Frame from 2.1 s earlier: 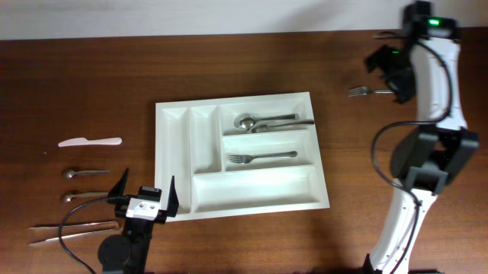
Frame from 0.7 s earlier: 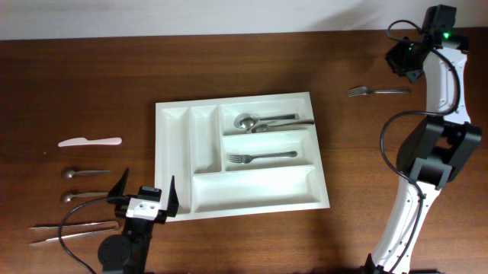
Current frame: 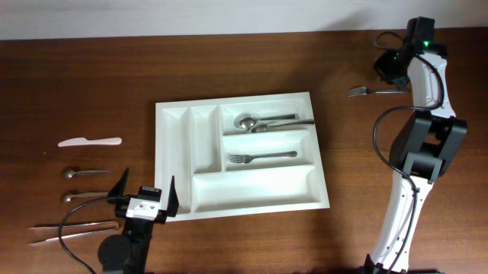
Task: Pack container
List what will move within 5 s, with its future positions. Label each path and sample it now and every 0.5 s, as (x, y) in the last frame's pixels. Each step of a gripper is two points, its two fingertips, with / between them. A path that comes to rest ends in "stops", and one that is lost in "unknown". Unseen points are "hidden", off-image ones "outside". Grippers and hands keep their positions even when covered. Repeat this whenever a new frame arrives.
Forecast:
metal fork: (379, 91) (379, 94) (381, 105) (382, 111) stops
robot's right gripper: (380, 73)/(381, 75) (377, 84)/(378, 85) (382, 103)/(383, 104) (400, 69)/(407, 84) (413, 78)/(426, 110) (379, 91)/(384, 120) (383, 95)/(386, 122) (384, 99)/(387, 125) (382, 101)/(385, 127) (384, 108)/(384, 117) (383, 113)/(383, 113)

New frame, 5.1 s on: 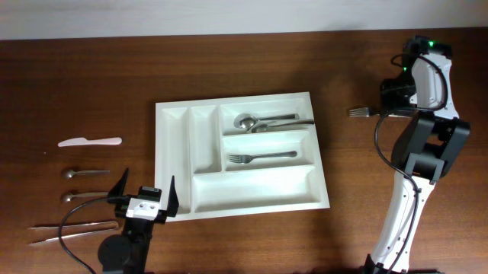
metal fork: (380, 113) (355, 91) (297, 98) (271, 119) (271, 137) (270, 154) stops
robot's right gripper: (383, 113)/(383, 114) (367, 85)/(367, 85) (293, 94)/(293, 94) (264, 123)/(264, 123) (267, 154)/(268, 156) (276, 128)/(294, 151) (353, 56)/(384, 82) (432, 77)/(476, 96) (423, 155)/(471, 165) (411, 136)/(457, 138) (402, 137)/(442, 140)

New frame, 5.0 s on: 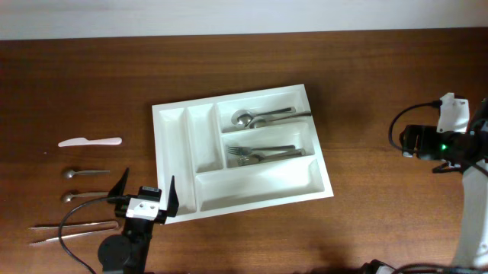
robot's left gripper: (128, 171)/(171, 177) (128, 171)/(171, 177) (128, 171)/(171, 177) (128, 171)/(171, 177) (123, 182)/(167, 186) (99, 196)/(148, 193) (78, 231)/(116, 198) outside/(79, 230) (69, 246)/(86, 201) (52, 229)/(69, 180) (49, 263)/(49, 213)
robot's right gripper: (402, 137)/(442, 140) (391, 146)/(426, 151) (390, 149)/(425, 155) stops

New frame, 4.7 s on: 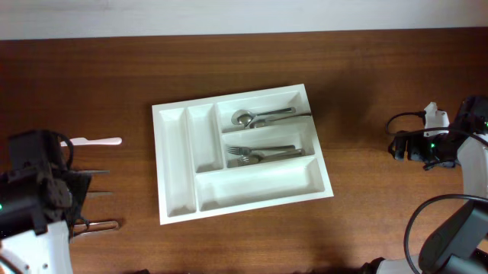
robot's left gripper: (54, 246)/(69, 196) (50, 271)/(44, 224) outside/(63, 235) (65, 249)/(67, 206) (64, 264)/(66, 222) (70, 262)/(73, 223) (70, 259)/(71, 221) (66, 257)/(67, 219) (72, 260)/(71, 222) (70, 258)/(69, 221) (70, 254)/(70, 230)

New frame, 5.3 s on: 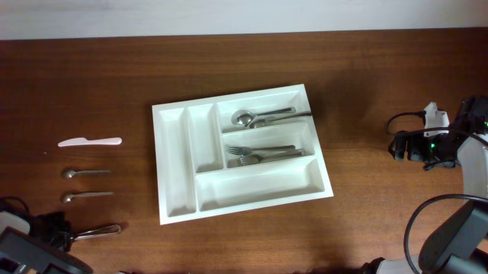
metal tongs: (79, 235) (119, 196) (159, 157) (208, 161) (248, 177) (261, 188) stops
robot's left gripper: (71, 242)/(71, 237) (43, 200)/(44, 197) (119, 120)/(122, 118) (217, 150)/(223, 153) (250, 171)/(257, 180) (250, 160)/(264, 189) (223, 110)/(258, 131) (108, 149)/(139, 121) (74, 209)/(84, 171) (78, 218)/(84, 181) (71, 224)/(73, 187)

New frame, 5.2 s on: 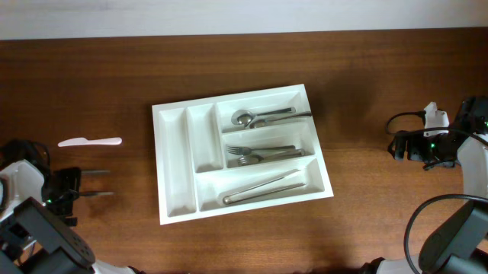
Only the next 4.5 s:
small metal spoon: (85, 196) (85, 196) (85, 196) (85, 196) (85, 196) (85, 196) (86, 197) hidden hidden (184, 159)
robot's left gripper: (74, 224)/(76, 188) (78, 225)/(80, 190) (76, 223)/(78, 189) (77, 221)/(79, 187) (82, 217)/(85, 183) (82, 212)/(85, 185) (84, 201)/(84, 201) (84, 178)/(84, 178) (157, 139)/(158, 139) (141, 139)/(173, 132)

